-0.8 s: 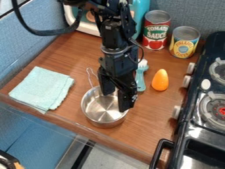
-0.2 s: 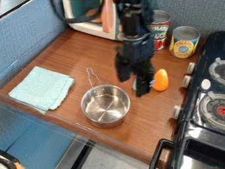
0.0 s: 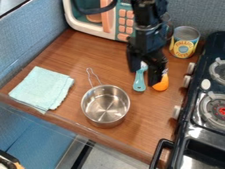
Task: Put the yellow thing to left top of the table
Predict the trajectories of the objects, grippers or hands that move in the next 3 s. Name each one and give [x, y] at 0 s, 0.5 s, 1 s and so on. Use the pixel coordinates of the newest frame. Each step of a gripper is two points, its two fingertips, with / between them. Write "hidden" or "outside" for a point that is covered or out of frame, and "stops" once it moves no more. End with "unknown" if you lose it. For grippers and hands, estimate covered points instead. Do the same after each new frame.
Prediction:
yellow-orange toy egg: [160, 80] [160, 80] [160, 80] [161, 77] [148, 54] [106, 50] [81, 48]
black robot gripper: [134, 71]/[152, 85] [143, 72]/[160, 86] [149, 76]/[162, 88] [151, 76]/[164, 85] [136, 53]/[150, 59] [94, 51]/[108, 56] [70, 49]/[83, 55]

